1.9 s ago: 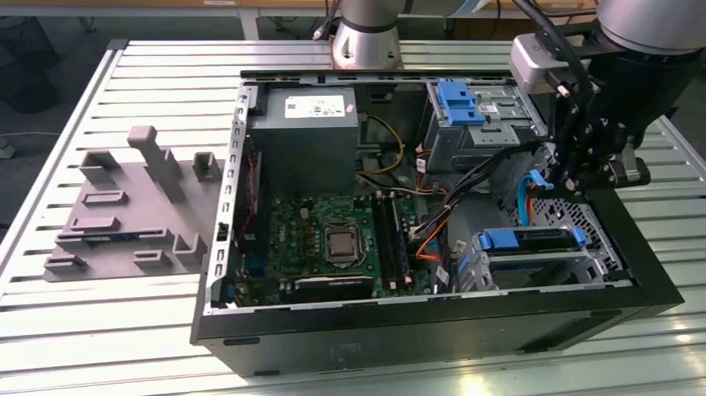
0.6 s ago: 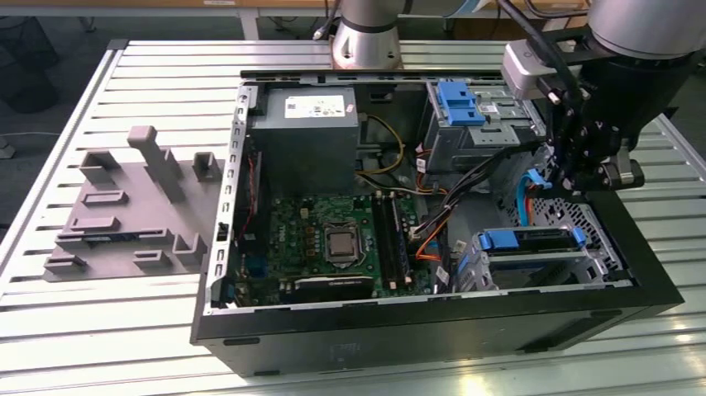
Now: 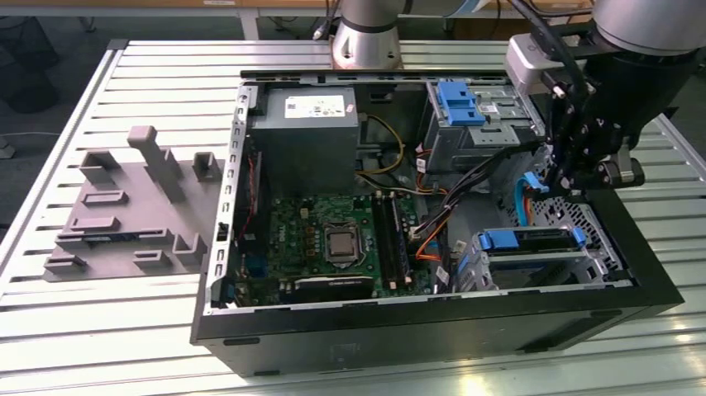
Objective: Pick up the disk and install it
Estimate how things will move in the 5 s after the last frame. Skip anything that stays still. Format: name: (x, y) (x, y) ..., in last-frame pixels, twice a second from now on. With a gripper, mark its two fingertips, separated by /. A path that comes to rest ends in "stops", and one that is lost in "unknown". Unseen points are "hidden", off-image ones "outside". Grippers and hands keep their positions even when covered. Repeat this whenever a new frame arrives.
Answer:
gripper: (556, 187)/(558, 192) (550, 188)/(552, 192) (553, 189)/(556, 194) (558, 192)/(560, 196) (561, 198)/(564, 202) (558, 202)/(560, 206) (558, 202)/(560, 206) (559, 204)/(561, 208) (560, 210)/(562, 215) stops

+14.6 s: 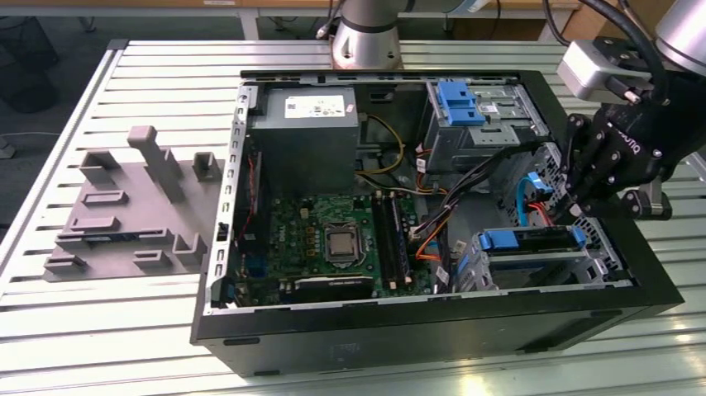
gripper: (561, 219)/(562, 220) (561, 219)/(561, 220) (561, 219)/(561, 220) (561, 219)/(561, 219) (562, 217)/(562, 218) (563, 217)/(563, 218) (562, 215)/(562, 216) (559, 208)/(559, 209) (562, 205)/(562, 205) (566, 201)/(566, 201) (568, 198)/(568, 198)

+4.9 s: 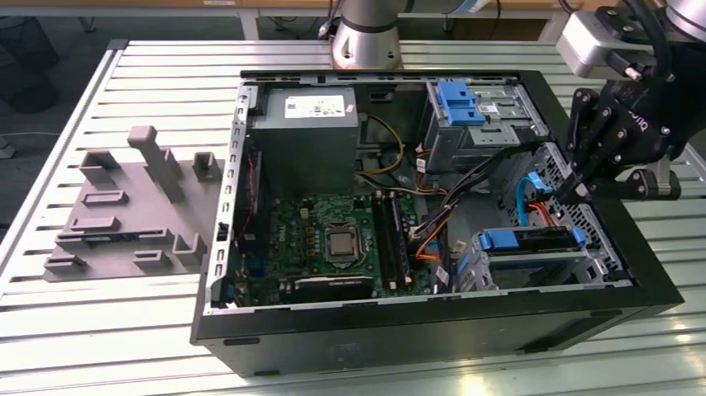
gripper: (567, 198)/(568, 199) (568, 196)/(569, 197) (568, 196)/(568, 196) (569, 194)/(569, 195) (566, 193)/(566, 193) (567, 189)/(567, 190) (564, 188)/(564, 188) (557, 187)/(557, 187) stops

